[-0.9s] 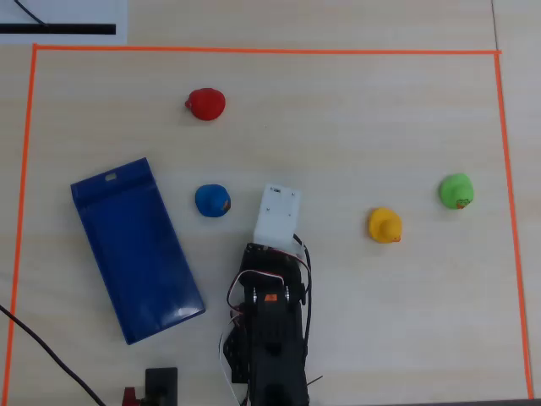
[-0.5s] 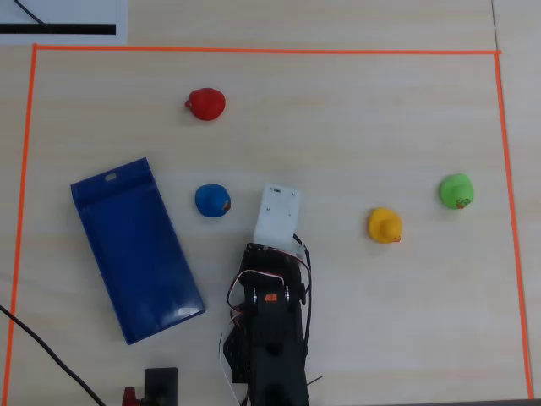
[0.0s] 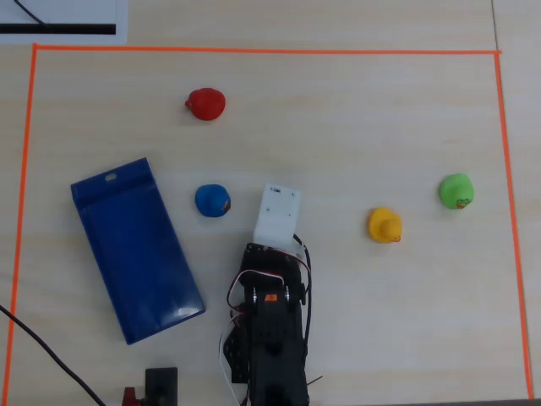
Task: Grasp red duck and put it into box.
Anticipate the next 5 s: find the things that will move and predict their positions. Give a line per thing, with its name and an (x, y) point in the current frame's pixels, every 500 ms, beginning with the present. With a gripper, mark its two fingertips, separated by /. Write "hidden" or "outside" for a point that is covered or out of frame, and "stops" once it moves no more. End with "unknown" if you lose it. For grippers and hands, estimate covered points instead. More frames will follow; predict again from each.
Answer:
gripper: (267, 251)/(267, 251) (267, 251)/(267, 251) (267, 251)/(267, 251) (267, 251)/(267, 251) (267, 251)/(267, 251) (266, 251)/(266, 251) (276, 180)/(255, 174) (257, 123)/(228, 118) (212, 105)/(183, 99) (211, 103)/(183, 97) (212, 101)/(184, 95)

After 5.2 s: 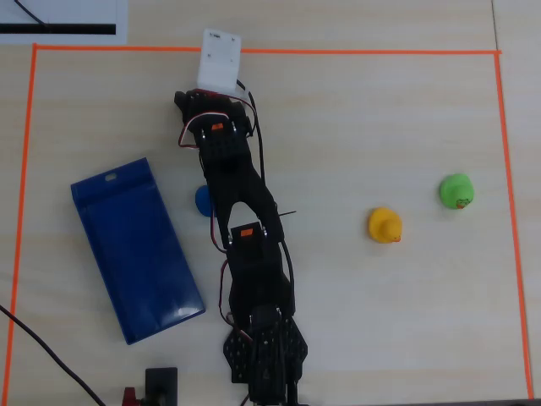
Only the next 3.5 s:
red duck: (205, 104) (210, 103) hidden hidden hidden (150, 271) stops
gripper: (212, 100)/(184, 94) (213, 101)/(206, 99) (172, 170)/(163, 168) (114, 236)/(105, 236) (150, 211)/(124, 209) (201, 175)/(201, 175) (254, 201)/(254, 201) (257, 231)/(257, 231)

